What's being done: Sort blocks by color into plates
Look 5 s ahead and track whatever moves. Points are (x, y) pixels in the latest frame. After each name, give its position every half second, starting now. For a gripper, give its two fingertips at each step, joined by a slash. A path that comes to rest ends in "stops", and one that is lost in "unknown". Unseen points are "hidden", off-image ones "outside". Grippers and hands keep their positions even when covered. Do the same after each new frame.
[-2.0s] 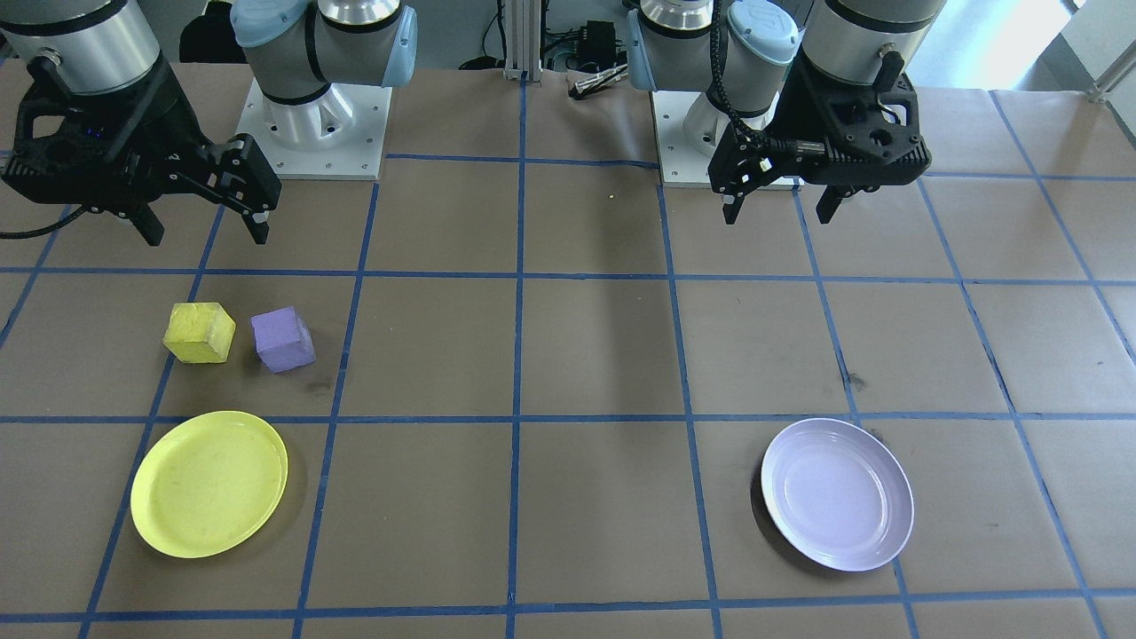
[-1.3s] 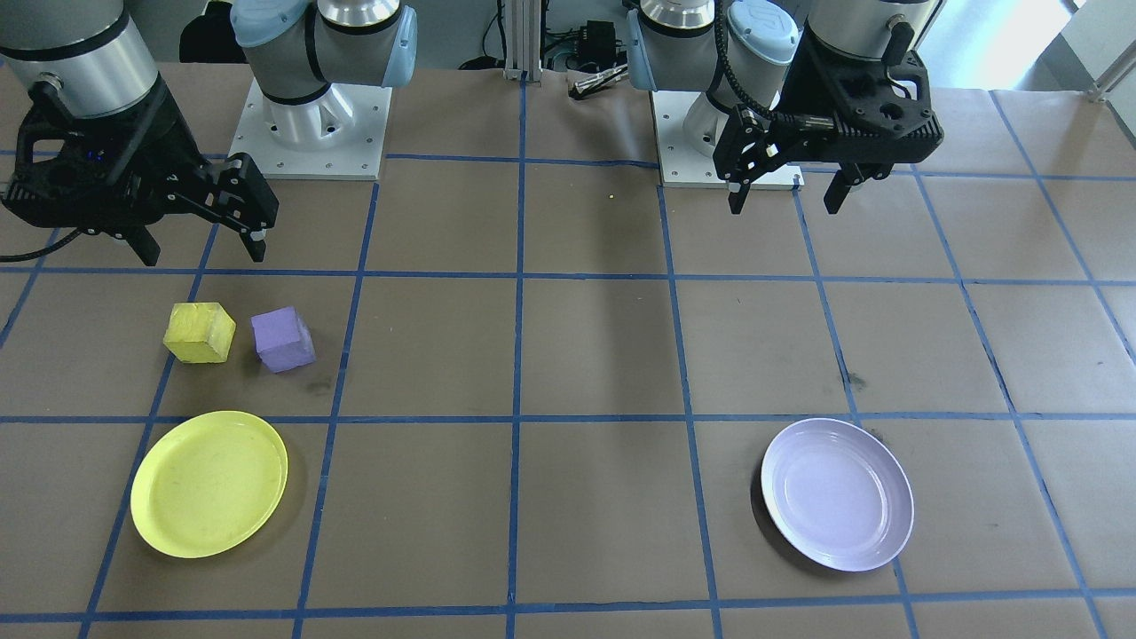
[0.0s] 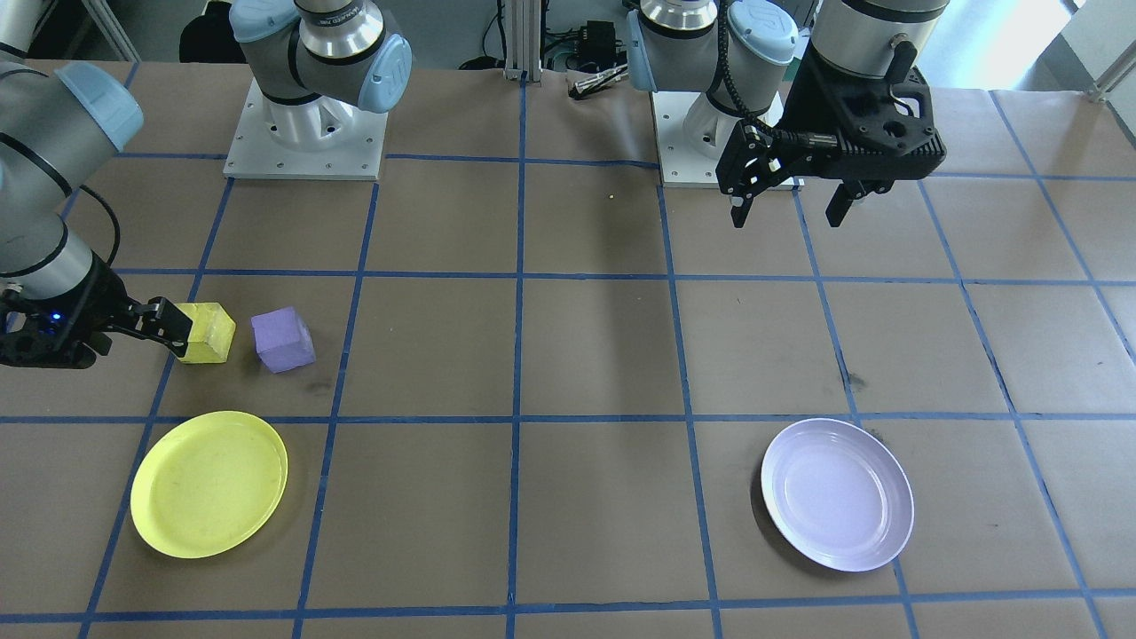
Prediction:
yellow block: (199, 332) (199, 332) (184, 339) (165, 347) (149, 359) (167, 403) (185, 447) (201, 485) stops
left gripper: (103, 360)/(183, 350) (149, 356)/(209, 342) (148, 357)/(202, 343) (134, 360)/(185, 347) (122, 366)/(172, 353) (134, 413)/(191, 391) (146, 459)/(209, 429) (164, 488)/(232, 451) (218, 414)/(277, 385) (258, 368)/(307, 342) (275, 361)/(313, 335)
right gripper: (738, 225)/(834, 225) (740, 227)/(836, 227) (740, 230)/(835, 229) (739, 233)/(835, 232) (738, 237)/(834, 235) (738, 243)/(834, 241) (738, 249)/(834, 247) (738, 254)/(834, 253) (738, 257)/(834, 257) stops

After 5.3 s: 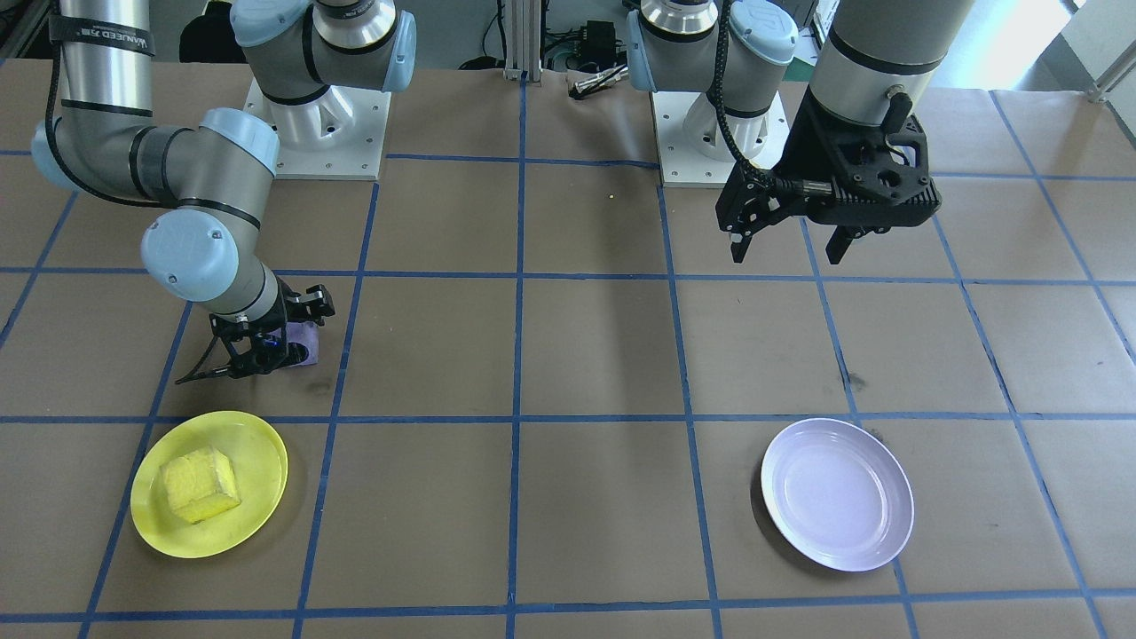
purple block: (293, 341) (323, 347) (391, 348) (493, 344) (586, 341) (595, 345) (602, 348) stops
left gripper: (280, 360)/(314, 334) (305, 360)/(344, 340) (370, 356)/(413, 341) (470, 348)/(516, 338) (556, 338)/(605, 333) (473, 302)/(539, 298) (393, 268)/(473, 265) (327, 241)/(414, 241) (262, 213)/(354, 217) (254, 212)/(347, 217) (250, 214)/(343, 219)
right gripper: (738, 261)/(834, 263) (738, 259)/(835, 259) (738, 258)/(836, 259) (738, 260)/(835, 261) (734, 261)/(830, 263) (683, 267)/(775, 265) (635, 276)/(723, 271) (607, 308)/(684, 310) (579, 340)/(645, 349) (577, 346)/(635, 359) (578, 350)/(627, 367)

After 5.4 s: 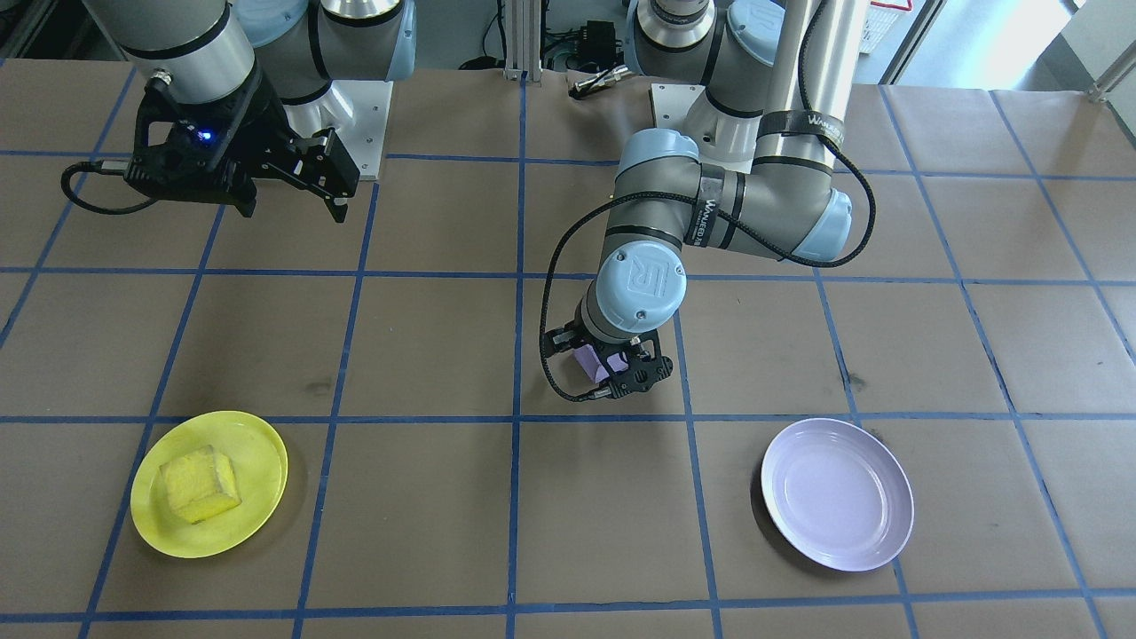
purple block: (600, 357) (600, 358) (600, 360) (669, 376) (793, 404) (826, 438) (841, 473) (856, 508) stops
right gripper: (579, 353)/(621, 373) (579, 355)/(621, 374) (580, 356)/(621, 376) (648, 372)/(692, 391) (769, 400)/(821, 418) (801, 427)/(858, 448) (817, 454)/(877, 478) (833, 480)/(896, 508) (770, 402)/(846, 421) (700, 313)/(787, 321) (644, 243)/(742, 243)

